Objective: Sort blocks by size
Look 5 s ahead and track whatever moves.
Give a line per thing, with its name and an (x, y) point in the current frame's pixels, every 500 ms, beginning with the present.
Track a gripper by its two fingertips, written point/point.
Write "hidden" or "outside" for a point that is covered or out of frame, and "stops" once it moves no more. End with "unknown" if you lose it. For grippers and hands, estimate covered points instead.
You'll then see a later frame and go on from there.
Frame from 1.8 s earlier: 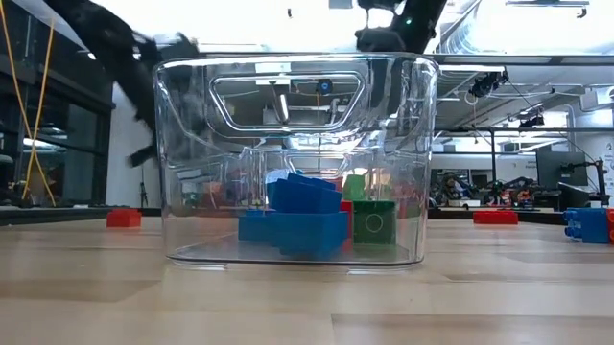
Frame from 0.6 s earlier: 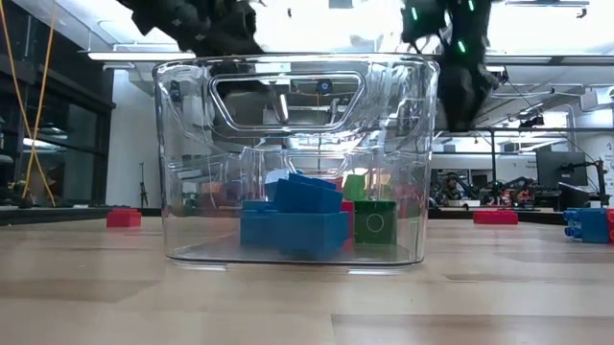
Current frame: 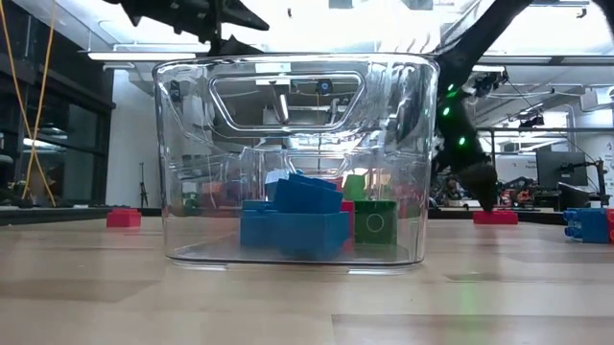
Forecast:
long red brick: (495, 218) (494, 218) (432, 146) (388, 134) (358, 162) (333, 185) stops
long yellow brick: hidden hidden hidden hidden hidden hidden hidden hidden hidden (196, 96) (289, 147)
robot's left gripper: (264, 55)/(268, 31) (266, 51)/(271, 25) (266, 27)/(269, 3) (262, 45)/(268, 21) (236, 44)/(236, 15) (111, 35)/outside outside outside outside (258, 19)/(259, 8) (316, 166)/(326, 149)
robot's right gripper: (491, 213)/(486, 201) (511, 230)/(501, 225) (468, 193)/(470, 193) (355, 53)/(356, 71) (327, 73)/(352, 120) (321, 61)/(360, 111) (376, 110)/(407, 140) (385, 117)/(411, 142) (385, 117)/(410, 142) (428, 62)/(458, 96) (579, 103)/outside

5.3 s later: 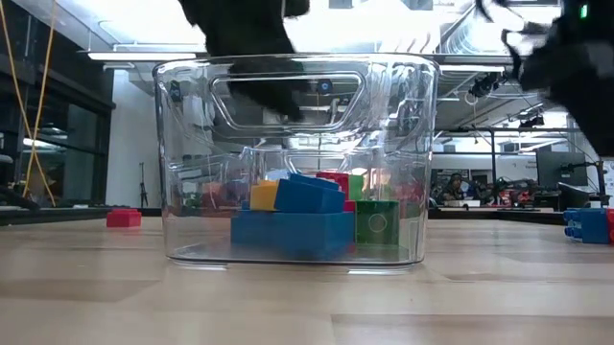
small blue brick: (587, 225) (589, 225) (577, 225) (562, 225) (558, 225) (540, 214) hidden hidden hidden hidden hidden
orange-red brick: (611, 225) (611, 225) (611, 225) (611, 225) (611, 225) (611, 225) (611, 225) (611, 225) (611, 225) (611, 225) (576, 204)
robot's left gripper: (304, 123)/(311, 97) (264, 46)/(273, 15) (224, 111)/(236, 89) (219, 107)/(230, 80) (219, 105)/(233, 76) (230, 68)/(238, 33) (200, 0)/outside (203, 17)/outside stops
robot's right gripper: outside (597, 210)/outside (532, 213)/(568, 209) (543, 230)/(566, 225) (568, 244)/(572, 237) (543, 231)/(546, 228) (340, 74)/(352, 88) (334, 76)/(356, 97) (593, 152)/outside outside (609, 253)/outside

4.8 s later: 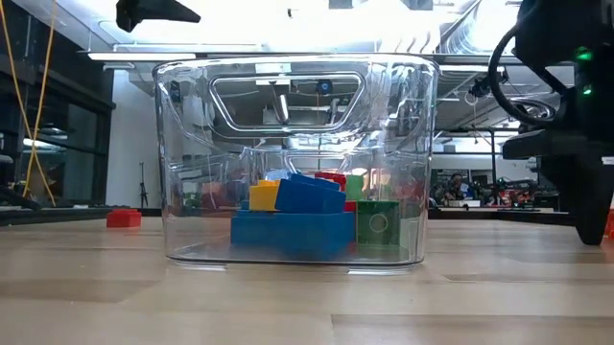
long yellow brick: (274, 196) (274, 196) (274, 196) (261, 196) stops
orange-red brick: (611, 225) (524, 172) (327, 51) (290, 179) hidden hidden hidden hidden hidden hidden hidden
small red brick: (124, 218) (124, 218) (124, 218) (124, 218) (124, 218) (124, 218) (124, 218) (138, 211) (177, 121) (251, 67) (298, 100)
robot's left gripper: (202, 18)/outside (202, 19)/outside (202, 20)/outside (202, 20)/outside (145, 139)/(142, 137) (125, 208)/(106, 208) (139, 217)/(118, 221) (122, 233)/(111, 235) (187, 142)/(187, 138) (256, 66)/(256, 52) (337, 70)/(340, 54)
robot's right gripper: (598, 251)/outside (500, 185)/(515, 188) (303, 48)/(316, 65) (288, 35)/(317, 72) (302, 16)/(331, 54) (305, 5)/(336, 48) (305, 4)/(336, 48) (306, 6)/(337, 49) outside/(343, 33) outside/(376, 12) outside/(381, 17)

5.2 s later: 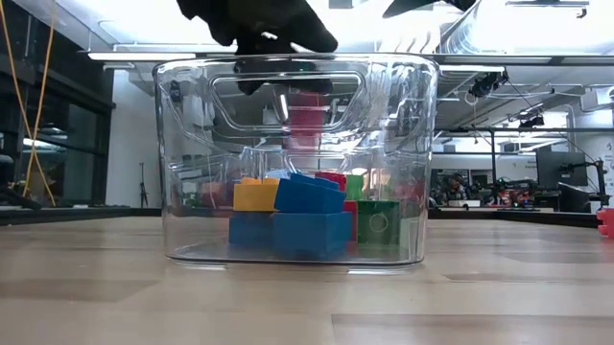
orange-red brick: (607, 222) (607, 222) (607, 222) hidden hidden hidden hidden (497, 152) (340, 98) (330, 182) (330, 182)
robot's left gripper: (331, 89)/(338, 56) (285, 45)/outside (273, 23)/outside (263, 8)/outside (262, 9)/outside (259, 16)/outside (257, 19)/outside outside outside outside outside
robot's right gripper: outside/(382, 17) (496, 59)/(530, 78) (602, 191)/outside outside outside outside outside (459, 119)/(471, 126) (313, 67)/(340, 102) (327, 53)/(355, 82) (342, 75)/(369, 95)

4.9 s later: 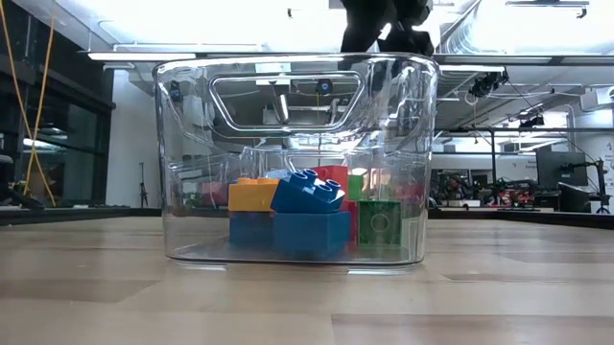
long yellow brick: (256, 196) (256, 196) (256, 196) (256, 196) (252, 197) (239, 227) (236, 234) stops
blue brick: hidden hidden hidden (222, 34) (300, 150) (289, 192) (281, 196) stops
orange-red brick: hidden hidden hidden hidden hidden hidden hidden hidden hidden (336, 85) (347, 154)
robot's left gripper: outside outside outside (196, 72)/(194, 69) (312, 111)/(324, 91) (306, 61)/(315, 19) outside outside outside outside outside
robot's right gripper: (343, 73)/(369, 94) (343, 75)/(369, 95) (365, 63)/(389, 84) (441, 25)/(469, 50) (602, 25)/outside outside outside outside (536, 88)/(533, 98) (321, 66)/(345, 104) outside/(603, 96)

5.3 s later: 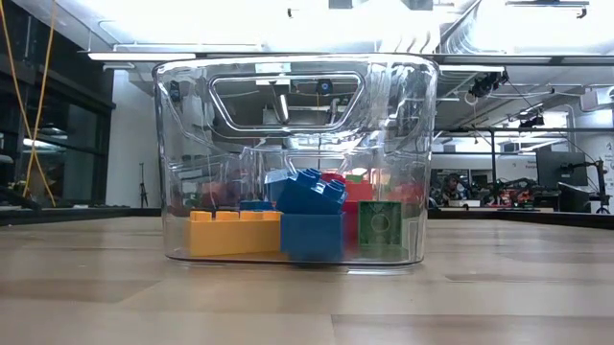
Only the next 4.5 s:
small blue brick: hidden hidden hidden hidden (451, 45) (361, 140) hidden hidden hidden hidden
robot's right gripper: outside outside outside outside (586, 80)/(572, 88) (332, 84)/(357, 108) (516, 116)/(493, 119) outside outside outside

